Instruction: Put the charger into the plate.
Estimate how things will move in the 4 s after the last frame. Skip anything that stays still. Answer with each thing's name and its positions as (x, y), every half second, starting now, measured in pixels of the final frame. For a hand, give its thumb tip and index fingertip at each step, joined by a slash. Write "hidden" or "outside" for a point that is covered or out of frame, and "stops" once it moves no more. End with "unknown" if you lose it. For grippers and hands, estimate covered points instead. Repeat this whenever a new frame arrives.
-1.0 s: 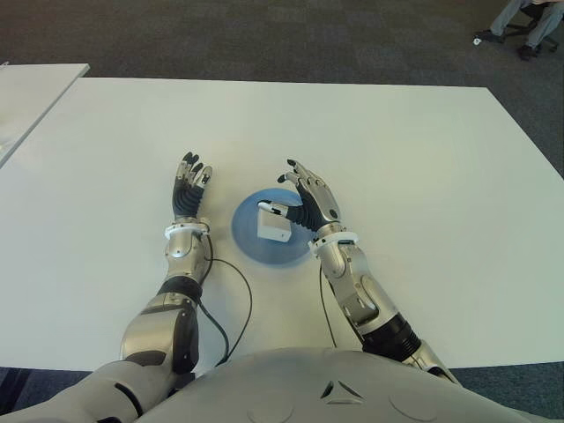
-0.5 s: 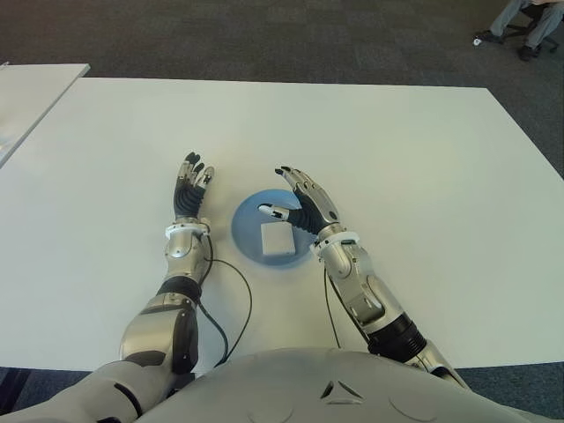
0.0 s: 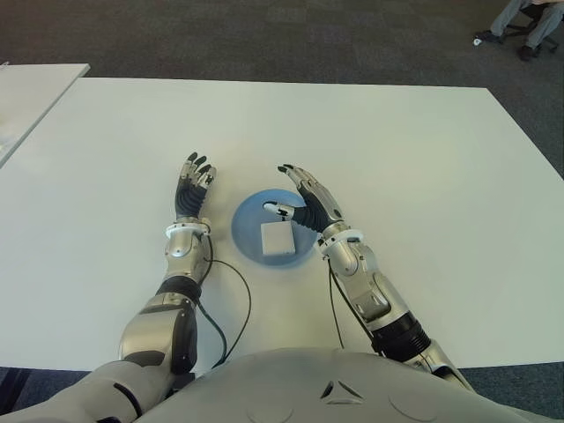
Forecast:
left robot hand: (214, 168)/(196, 152) (218, 169)/(202, 153) (224, 173)/(210, 154) stops
right robot hand: (264, 205)/(283, 165) (284, 185)/(301, 147) (303, 170)/(329, 130) (305, 174)/(337, 132) (309, 179)/(339, 139) (315, 181)/(339, 147) (316, 176)/(338, 149) (318, 172)/(336, 151) (319, 169)/(335, 151)

